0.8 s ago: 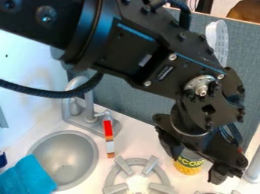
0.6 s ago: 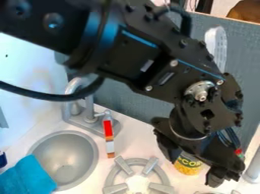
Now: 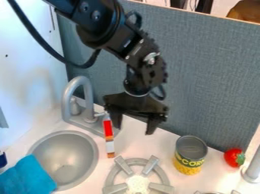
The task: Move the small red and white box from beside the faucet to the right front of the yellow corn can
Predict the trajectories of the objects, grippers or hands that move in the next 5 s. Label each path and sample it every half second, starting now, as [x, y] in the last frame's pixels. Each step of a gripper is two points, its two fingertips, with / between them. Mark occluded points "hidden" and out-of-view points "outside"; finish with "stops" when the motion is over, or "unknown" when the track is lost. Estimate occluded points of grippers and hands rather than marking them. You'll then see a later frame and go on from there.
small red and white box: [109, 139] [109, 139] [109, 139] [108, 139] [110, 139] [104, 140] [122, 127] [164, 136] [205, 158] [213, 166] [210, 171]
black robot gripper: [118, 128]/[148, 134] [102, 129]/[130, 132] [98, 131]/[124, 134] [93, 134]/[118, 136] [92, 139]/[117, 141] [94, 143]/[109, 144] [114, 129]/[126, 132] [153, 137]/[166, 142] [193, 156]/[207, 164] [202, 162]/[215, 172] [201, 167]/[213, 177]

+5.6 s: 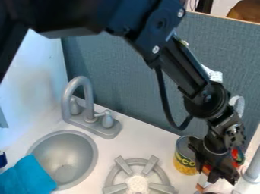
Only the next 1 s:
black robot gripper: [199, 173]/[211, 183] [196, 173]/[208, 183] [193, 173]/[206, 184]

